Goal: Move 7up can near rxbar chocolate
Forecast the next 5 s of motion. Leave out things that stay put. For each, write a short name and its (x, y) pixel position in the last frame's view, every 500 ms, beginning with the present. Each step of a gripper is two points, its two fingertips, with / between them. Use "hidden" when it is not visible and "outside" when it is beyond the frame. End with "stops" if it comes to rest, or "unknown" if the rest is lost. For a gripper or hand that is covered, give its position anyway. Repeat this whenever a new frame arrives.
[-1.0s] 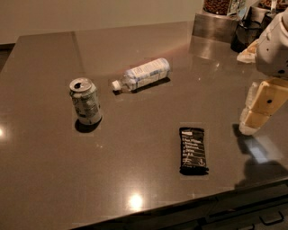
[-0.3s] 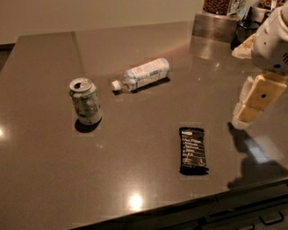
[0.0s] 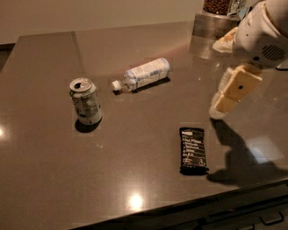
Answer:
silver and green 7up can: (86, 102) (86, 102) (86, 102) (86, 102) (86, 102) (86, 102) (86, 102) (90, 101) (102, 99) (126, 96) (149, 96)
robot gripper: (215, 115)/(215, 47) (163, 107)/(170, 45) (126, 106)/(137, 49) (101, 109)/(113, 56) (85, 113)/(99, 62) (76, 117)/(90, 67) (73, 111)/(85, 75) (77, 104)/(86, 81) (90, 101)/(99, 78) (116, 97)/(123, 75) (140, 97)/(147, 75)

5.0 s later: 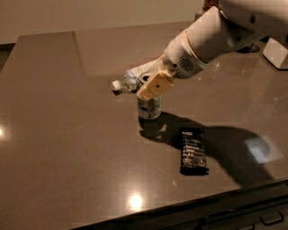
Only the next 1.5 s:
silver and green 7up can: (149, 96) (161, 102) (168, 103) (174, 102)
robot gripper: (140, 97)/(147, 75) (152, 102)/(159, 80) (160, 104)/(166, 82) (168, 108)/(176, 82)

